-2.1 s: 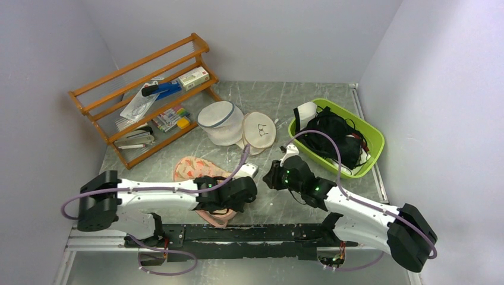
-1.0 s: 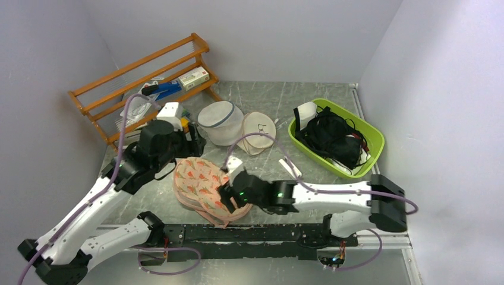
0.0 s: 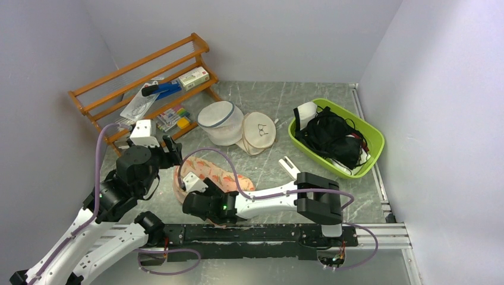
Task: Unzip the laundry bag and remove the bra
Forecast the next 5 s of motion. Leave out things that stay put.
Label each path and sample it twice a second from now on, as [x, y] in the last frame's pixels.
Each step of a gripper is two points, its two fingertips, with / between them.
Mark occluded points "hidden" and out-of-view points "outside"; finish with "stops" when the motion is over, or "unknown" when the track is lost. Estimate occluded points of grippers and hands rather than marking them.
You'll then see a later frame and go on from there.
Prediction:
pink floral laundry bag: [214, 191] [214, 191] [217, 188] [223, 179] [235, 179] [244, 181] [250, 183] stops
red bra with black straps: hidden [209, 191] [211, 190] [215, 187] [224, 183] stops
robot's right gripper: [201, 205]/[212, 193] [208, 198]/[209, 197] [224, 177]/[225, 177] [244, 160]/[245, 160] [267, 173]/[267, 173] [284, 181]/[285, 181] [284, 165]/[293, 167] [250, 175]/[261, 172] [240, 165]/[251, 163] [239, 164]/[244, 165] [239, 164]/[240, 164]

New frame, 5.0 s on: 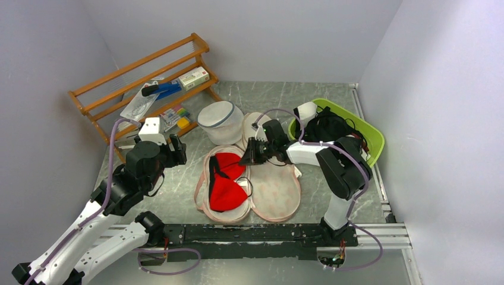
red bra with black straps: [228, 182] [230, 178] [242, 144] [286, 133] [321, 122] [329, 107] [331, 109] [338, 122] [340, 128] stops
robot's left gripper: [164, 145]/[185, 144] [165, 145]/[185, 144] [165, 145]/[185, 144] [165, 145]/[185, 144] [165, 144]/[185, 144] [165, 144]/[185, 144] [165, 144]/[186, 144] [166, 144]/[187, 144] [167, 144]/[187, 144] [168, 144]/[189, 145] [178, 145]/[197, 148]
robot's right gripper: [239, 164]/[240, 164] [241, 156]/[241, 156] [254, 136]/[254, 135] [301, 124]/[302, 124] [336, 114]/[336, 115] [338, 86]/[338, 87] [345, 100]/[345, 101] [357, 140]/[358, 141] [359, 155]/[360, 156] [366, 129]/[369, 149] [298, 134]/[312, 145]

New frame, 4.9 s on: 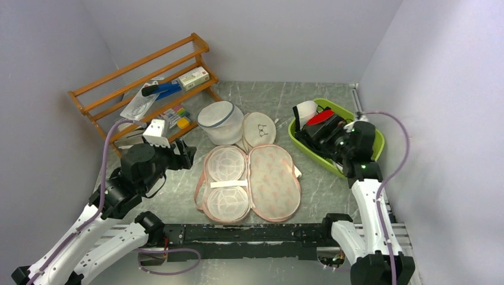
pink floral laundry bag: [250, 183] [250, 183] [250, 183] [250, 183] [249, 183] [248, 180] [246, 177] [238, 184] [238, 185] [233, 187] [229, 189]
robot's left gripper: [176, 145]/[195, 147] [189, 151]/[208, 157] [188, 151]/[207, 157] [185, 151]/[205, 156] [185, 151]/[205, 156] [185, 151]/[205, 156] [185, 151]/[205, 156] [185, 151]/[204, 156] [186, 152]/[205, 156] [189, 153]/[210, 159] [199, 165]/[220, 168]
robot's right gripper: [307, 127]/[320, 140] [281, 174]/[301, 181] [281, 183]/[301, 189] [279, 183]/[296, 189] [285, 180]/[286, 181] [285, 158]/[286, 159] [262, 162]/[262, 162] [221, 191]/[224, 189] [213, 185]/[231, 178] [253, 172]/[272, 173] [231, 174]/[247, 172]

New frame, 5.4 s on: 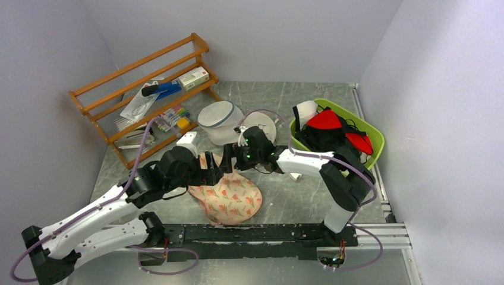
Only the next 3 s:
robot's left gripper: [203, 173]/[222, 174] [218, 175]/[237, 177] [239, 172]/[257, 177] [236, 178]/[254, 187] [231, 186]/[242, 192] [227, 163]/[247, 172] [186, 104]/[211, 110]
robot's right gripper: [218, 170]/[234, 167] [255, 171]/[272, 168] [262, 182]/[276, 180] [265, 184]/[270, 183] [261, 190]/[265, 189] [263, 170]/[271, 168] [282, 125]/[307, 120]

